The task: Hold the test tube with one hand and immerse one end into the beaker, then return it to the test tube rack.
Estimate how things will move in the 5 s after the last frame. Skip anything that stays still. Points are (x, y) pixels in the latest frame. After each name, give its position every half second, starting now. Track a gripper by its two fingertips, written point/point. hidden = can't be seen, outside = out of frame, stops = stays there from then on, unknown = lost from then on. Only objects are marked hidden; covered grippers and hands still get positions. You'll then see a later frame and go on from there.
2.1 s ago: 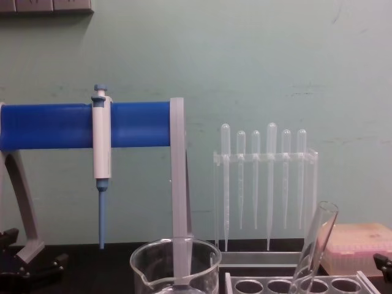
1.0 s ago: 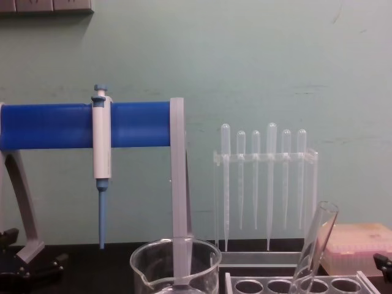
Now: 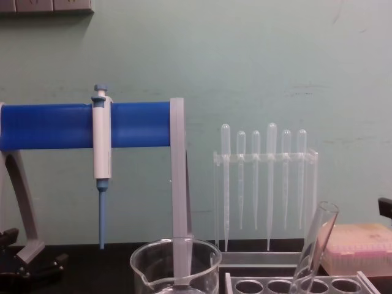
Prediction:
glass test tube: (304, 276) (304, 276) (304, 276) (304, 276) (304, 276) (304, 275) (305, 271) (306, 266) (305, 236) (304, 204) (305, 182)
robot's right gripper: (383, 206)/outside (388, 268)/outside (358, 269)/(371, 237) (315, 261)/(331, 230) (289, 256)/(307, 227) (291, 254)/(307, 228) (296, 246)/(304, 234) (300, 242)/(305, 234) (299, 211)/(303, 204) (294, 154)/(295, 147) (295, 122)/(297, 117)

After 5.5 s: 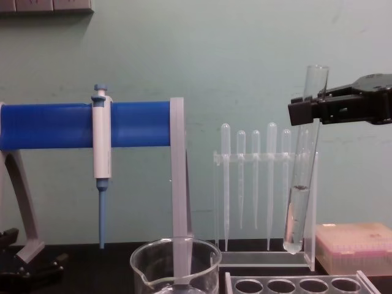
glass test tube: (305, 160) (305, 160) (305, 160) (305, 160) (305, 160) (305, 160) (305, 160) (300, 155) (275, 132) (236, 154) (205, 190)
robot's right gripper: (296, 117)/(297, 112) (296, 117)/(298, 112) (296, 118)/(298, 113) (296, 118)/(298, 113) (296, 118)/(298, 113) (296, 118)/(298, 113) (296, 118)/(298, 113) (296, 118)/(298, 113) (269, 90)/(271, 86) (200, 78)/(203, 75) (177, 134)/(181, 129)

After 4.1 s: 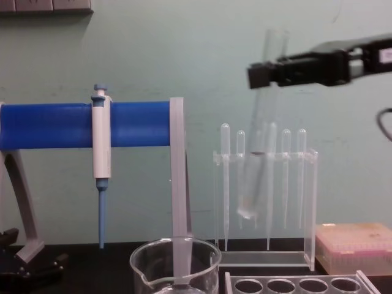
glass test tube: (262, 124) (230, 161) (198, 198) (185, 229) (183, 254) (183, 269) (183, 273) stops
robot's right gripper: (257, 82)/(260, 78) (191, 84)/(195, 81) (176, 144)/(180, 139) (173, 196)/(177, 188) (168, 220)/(173, 211) (169, 240)/(174, 230) (169, 245)/(174, 235) stops

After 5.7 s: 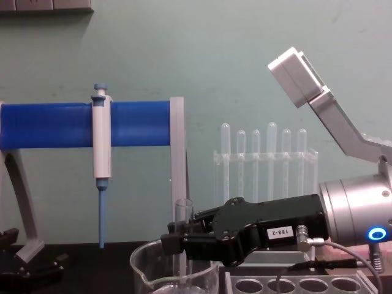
glass test tube: (183, 273) (183, 273) (183, 273) (183, 273) (183, 273) (183, 273) (183, 273) (183, 273) (183, 273) (181, 270) (181, 251)
robot's right gripper: (168, 244)/(173, 235) (168, 244)/(173, 235) (168, 244)/(173, 235) (168, 244)/(173, 235) (168, 244)/(173, 235) (168, 244)/(173, 235) (168, 244)/(173, 235) (168, 244)/(173, 235) (168, 244)/(173, 235) (168, 244)/(173, 235) (159, 221)/(164, 211)

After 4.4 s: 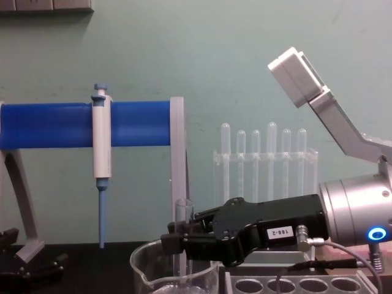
glass test tube: (183, 273) (176, 261) (197, 212) (218, 163) (254, 143) (294, 169) (302, 195) (301, 215) (300, 238) (301, 251) (298, 264)
robot's right gripper: (168, 244)/(173, 235) (162, 231)/(167, 221) (160, 163)/(165, 154) (180, 103)/(184, 96) (248, 96)/(251, 89) (284, 133)/(286, 125) (289, 156)/(293, 148) (288, 177)/(292, 168) (289, 203)/(293, 194) (291, 218)/(295, 208) (288, 233)/(292, 223)

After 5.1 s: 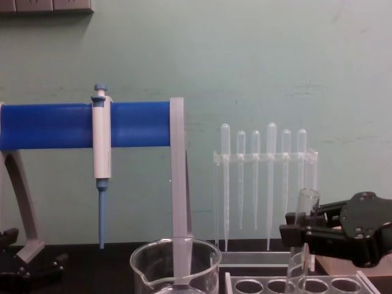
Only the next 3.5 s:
glass test tube: (298, 267) (298, 273) (298, 281) stops
robot's right gripper: (287, 236)/(291, 226) (287, 240)/(291, 230) (279, 238)/(291, 212) (295, 161)/(323, 131) (338, 173)/(386, 157) (344, 206)/outside stops

